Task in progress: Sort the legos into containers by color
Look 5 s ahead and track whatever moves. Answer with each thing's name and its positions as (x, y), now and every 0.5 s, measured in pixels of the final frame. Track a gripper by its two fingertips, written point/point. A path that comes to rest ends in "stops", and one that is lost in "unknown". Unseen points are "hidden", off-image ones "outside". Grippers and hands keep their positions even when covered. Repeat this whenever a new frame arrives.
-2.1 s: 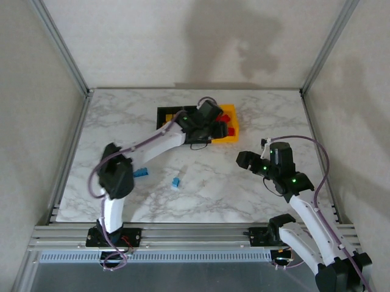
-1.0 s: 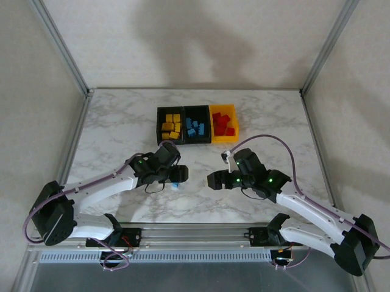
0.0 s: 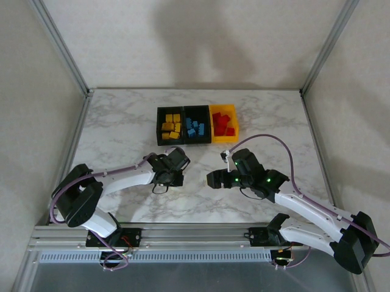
square blue lego brick: hidden hidden (294, 201) (294, 201) (294, 201) (294, 201) hidden (291, 195) hidden (220, 125) (202, 121)
robot's left gripper: (174, 180)/(177, 180) (188, 159)/(193, 159) (187, 160)/(199, 160) (194, 164)/(205, 164) (194, 166)/(205, 165) (195, 167)/(206, 167) (195, 168)/(206, 168) (195, 168)/(206, 168) (177, 154)/(188, 152) (150, 155)/(160, 150) (147, 157)/(156, 151)
robot's right gripper: (207, 179)/(220, 176) (218, 164)/(231, 165) (230, 160)/(246, 164) (273, 163)/(286, 183) (293, 180)/(299, 202) (291, 188)/(297, 208) (289, 193)/(294, 207) (291, 191)/(293, 197) (271, 145)/(275, 150) (213, 121)/(218, 125) (196, 114)/(201, 117)

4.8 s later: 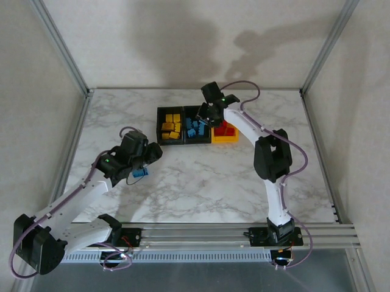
long blue lego brick: (140, 173) (140, 173) (140, 173) (140, 173) (140, 173) (140, 173) (142, 171) hidden hidden hidden (196, 120)
robot's left gripper: (148, 155)/(158, 150) (145, 159)/(155, 153) (141, 161)/(154, 154) (134, 167)/(154, 159) (132, 171)/(153, 165) (132, 172)/(150, 167) (135, 172)/(148, 169) (154, 145)/(167, 142) (183, 119)/(195, 116) (194, 116)/(206, 114) (192, 118)/(206, 115)
robot's right gripper: (201, 119)/(206, 122) (193, 114)/(198, 118) (189, 113)/(198, 118) (194, 130)/(208, 132) (192, 171)/(205, 166) (191, 168)/(203, 163) (192, 169)/(203, 164) (203, 159)/(216, 157) (219, 154)/(233, 154) (225, 154)/(240, 155) (227, 155)/(242, 156)

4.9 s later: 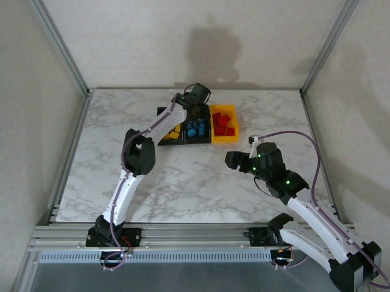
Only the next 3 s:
robot's left gripper: (193, 118)/(206, 115) (192, 118)/(207, 114) (171, 121)/(191, 115) (114, 133)/(135, 123) (95, 155)/(115, 143) (98, 151)/(118, 140) (104, 146)/(124, 138)
robot's right gripper: (227, 155)/(242, 156) (227, 155)/(242, 156) (223, 145)/(243, 147) (243, 124)/(266, 128) (277, 140)/(299, 150) (267, 141)/(289, 146) (266, 139)/(287, 144)

